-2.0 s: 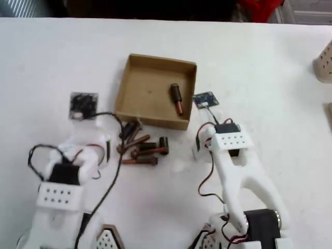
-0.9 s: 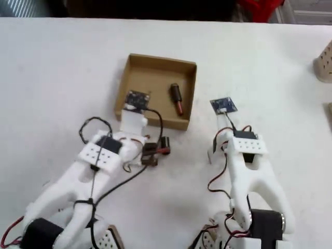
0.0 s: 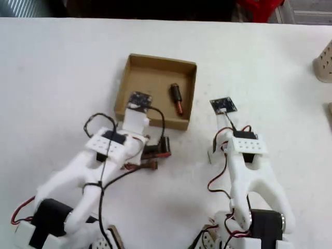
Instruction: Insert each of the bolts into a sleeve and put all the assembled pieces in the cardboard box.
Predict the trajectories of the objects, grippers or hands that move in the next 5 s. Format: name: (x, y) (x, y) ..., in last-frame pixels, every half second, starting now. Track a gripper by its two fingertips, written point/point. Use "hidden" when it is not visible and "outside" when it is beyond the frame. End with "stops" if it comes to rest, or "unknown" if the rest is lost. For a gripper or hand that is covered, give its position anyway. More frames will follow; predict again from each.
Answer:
rusty bolt: (135, 146) (140, 150) (140, 151) (140, 151) (140, 151) (140, 151) (140, 151) (140, 151) (134, 147) stops
black sleeve: hidden hidden hidden hidden hidden hidden hidden hidden (147, 140) (140, 135) (134, 130)
left gripper: (130, 154)/(136, 156) (124, 145)/(131, 148) (123, 138)/(137, 144) (127, 136)/(141, 142) (130, 136)/(141, 142) (130, 138)/(139, 143) (92, 115)/(100, 115) (79, 112)/(87, 110) stops
right gripper: (216, 148)/(225, 147) (216, 148)/(225, 147) (216, 148)/(225, 147) (216, 148)/(225, 147) (216, 148)/(225, 147) (216, 148)/(225, 147) (215, 148)/(224, 147) (175, 151)/(184, 147) (145, 144)/(153, 138) (137, 139)/(146, 134) (129, 135)/(139, 129)

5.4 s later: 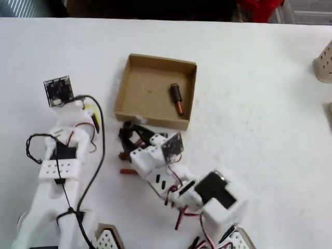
rusty bolt: hidden (83, 96) (96, 97) (108, 101) (115, 104) (120, 107) (121, 110) (120, 112) (119, 115) (120, 124) (121, 133)
black sleeve: (128, 127) (123, 132) (122, 133) (122, 133) hidden hidden hidden hidden hidden hidden (121, 136)
left gripper: (77, 110)/(85, 108) (79, 98)/(88, 96) (93, 95)/(103, 95) (105, 100)/(114, 100) (111, 104)/(121, 105) (117, 108)/(126, 109) (117, 111)/(126, 112) (116, 113)/(125, 114) (115, 115)/(124, 117) (116, 124)/(127, 125) (118, 132)/(129, 134)
right gripper: (122, 131)/(133, 126) (117, 136)/(128, 131) (116, 137)/(128, 131) (116, 137)/(128, 131) (116, 137)/(128, 132) (116, 138)/(128, 133) (116, 139)/(127, 134) (115, 139)/(127, 135) stops

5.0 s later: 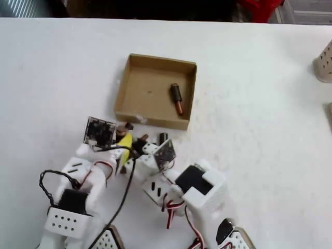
rusty bolt: (121, 133) (121, 136) (124, 136) (136, 125) (151, 107) (168, 89) (167, 89) (169, 97) (172, 100) stops
black sleeve: (121, 136) hidden (124, 135) (135, 124) (151, 106) (168, 87) (165, 80) hidden hidden (172, 94) (172, 94)
assembled bolt and sleeve: (177, 98) (177, 98) (177, 98) (177, 98) (177, 98) (177, 98) hidden hidden hidden (184, 97) hidden
left gripper: (118, 132)/(129, 134) (92, 119)/(129, 121) (66, 130)/(80, 127) (66, 149)/(73, 148) (74, 157)/(80, 157) (78, 161)/(85, 161) stops
right gripper: (115, 141)/(127, 136) (115, 141)/(127, 136) (118, 139)/(129, 135) (128, 128)/(140, 124) (144, 109)/(156, 105) (161, 90)/(173, 86) (162, 88)/(172, 85) (163, 94)/(173, 92) (164, 94)/(176, 91) (166, 89)/(179, 86) (174, 103)/(186, 100)

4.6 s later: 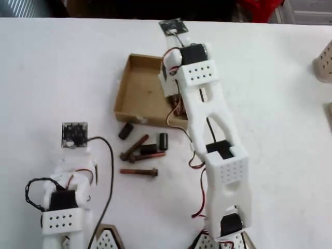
left gripper: (78, 162)/(85, 162) (78, 162)/(85, 162) (78, 162)/(85, 162) (78, 162)/(85, 162) (78, 162)/(85, 162) (78, 158)/(88, 157) (90, 152)/(103, 152) (113, 151)/(126, 155) (125, 155)/(139, 161) (124, 152)/(140, 160) (125, 148)/(139, 156)
right gripper: (167, 88)/(179, 85) (175, 107)/(188, 104) (160, 133)/(172, 127) (157, 140)/(168, 134) (156, 143)/(167, 137) (161, 145)/(171, 140) (169, 143)/(178, 139) (174, 140)/(184, 136) stops

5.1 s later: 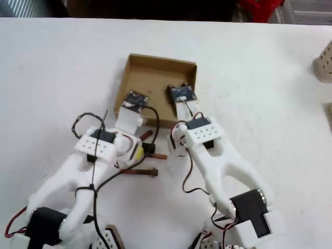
rusty bolt: (138, 143) (138, 143) hidden hidden hidden hidden hidden hidden (78, 141) (83, 139) (87, 135)
left gripper: (125, 147)/(140, 155) (127, 146)/(141, 153) (127, 145)/(140, 151) (128, 144)/(136, 150) (102, 144)/(110, 146) (69, 143)/(78, 142) (64, 142)/(72, 141) (65, 141)/(74, 141) (70, 139)/(79, 143) (80, 135)/(88, 147) (84, 129)/(92, 141)

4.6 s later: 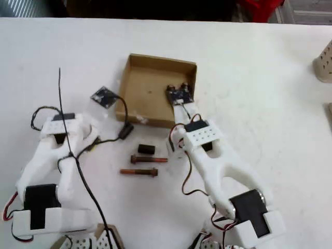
rusty bolt: (84, 139) (88, 134) (90, 131) (90, 130) hidden hidden (71, 145) (71, 149) (69, 151) (67, 150) (67, 147)
black sleeve: hidden hidden hidden hidden hidden hidden hidden (167, 140) (152, 135) (134, 125) (123, 128)
left gripper: (82, 134)/(90, 148) (84, 128)/(92, 139) (86, 123)/(94, 139) (90, 122)/(98, 133) (88, 124)/(95, 130) (79, 129)/(87, 133) (70, 135)/(78, 135) (66, 141)/(75, 140) (64, 143)/(72, 142) (62, 143)/(71, 141) (62, 140)/(71, 138)
right gripper: (174, 144)/(183, 140) (174, 144)/(183, 140) (174, 144)/(183, 140) (175, 143)/(184, 139) (175, 143)/(184, 139) (174, 143)/(183, 139) (173, 143)/(182, 139) (167, 143)/(176, 138) (148, 140)/(158, 135) (129, 131)/(140, 125) (118, 133)/(129, 127)

